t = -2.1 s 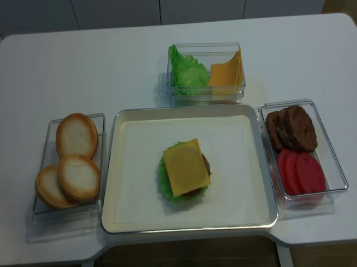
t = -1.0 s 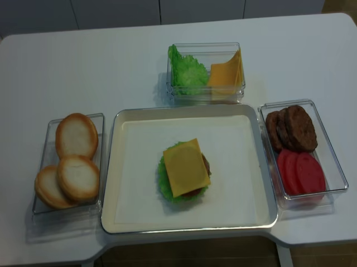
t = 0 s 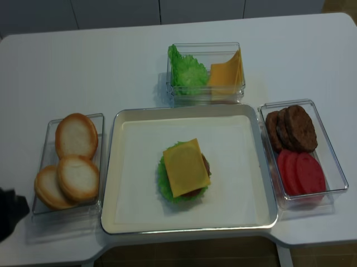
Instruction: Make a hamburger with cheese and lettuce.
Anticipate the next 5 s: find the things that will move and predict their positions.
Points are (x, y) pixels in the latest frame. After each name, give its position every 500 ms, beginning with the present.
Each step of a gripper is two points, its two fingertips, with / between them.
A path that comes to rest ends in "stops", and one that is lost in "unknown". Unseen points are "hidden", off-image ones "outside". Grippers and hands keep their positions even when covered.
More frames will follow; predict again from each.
sesame top bun: (58, 187) (58, 187) (58, 187) (58, 187) (58, 187) (58, 187) (58, 187) (58, 187) (56, 185) (46, 168) (32, 140)
toasted bun half: (79, 177) (79, 177) (79, 177) (79, 177) (79, 177) (79, 177) (79, 177) (79, 178) (79, 177) (76, 178) (70, 181)
black robot gripper: (27, 207)/(12, 228) (43, 196)/(24, 219) (53, 187)/(30, 213) (51, 183)/(30, 210) (54, 183)/(33, 208) (55, 186)/(37, 208) (55, 190)/(40, 208) (54, 193)/(43, 206) (49, 191)/(40, 201) (38, 173)/(29, 182) (22, 146)/(15, 153)

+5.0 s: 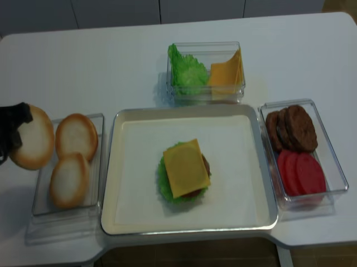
sesame top bun: (31, 137) (59, 134) (109, 144) (141, 141) (172, 138) (186, 138) (189, 144) (186, 139) (184, 138) (184, 140) (184, 141)
toasted bun half: (69, 181) (76, 184) stops
black robot gripper: (21, 144)/(13, 150) (60, 127)/(48, 138) (112, 145)/(103, 153) (141, 144)/(138, 142) (171, 144)/(174, 131) (185, 145)/(191, 130) (188, 150)/(195, 136) (186, 146)/(194, 132) (184, 145)/(192, 131) (183, 147)/(191, 133) (183, 148)/(190, 133)

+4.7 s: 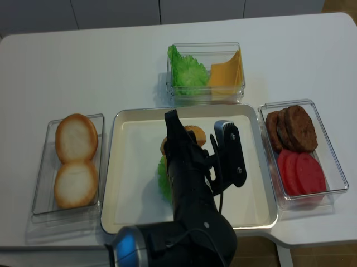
sesame top bun: (184, 141) (184, 141) (184, 141) (184, 142) (186, 145) (185, 144) (181, 142) (180, 142) (179, 144) (179, 146) (181, 151)
black robot gripper: (183, 148)/(190, 133) (183, 148)/(190, 133) (183, 148)/(190, 133) (183, 149)/(190, 134) (185, 151)/(192, 137) (184, 151)/(191, 136) (180, 148)/(186, 132) (179, 149)/(184, 132) (179, 150)/(184, 131) (179, 153)/(183, 132) (181, 157)/(185, 135)

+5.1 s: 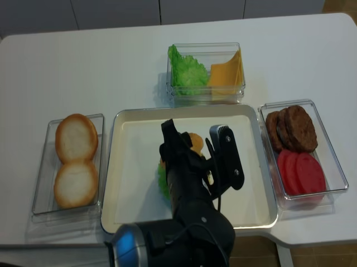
sesame top bun: (182, 152) (183, 156) (185, 159) (186, 162) (187, 164) (187, 165) (186, 165) (185, 166) (184, 166) (181, 165) (181, 165)
black robot gripper: (181, 157)/(186, 135) (183, 160)/(187, 139) (184, 163)/(188, 142) (186, 166)/(189, 146) (186, 167)/(189, 148) (186, 168)/(189, 149) (185, 169)/(188, 150) (185, 171)/(187, 152) (184, 171)/(185, 151) (179, 170)/(177, 145) (181, 170)/(180, 144)

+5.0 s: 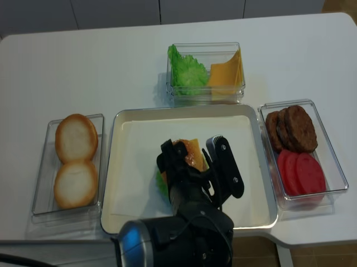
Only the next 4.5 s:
black robot gripper: (181, 170)/(180, 144) (189, 163)/(189, 136) (204, 139)/(209, 109) (178, 183)/(195, 161) (111, 178)/(120, 159) (45, 173)/(46, 157) (6, 170)/(1, 156) outside outside outside

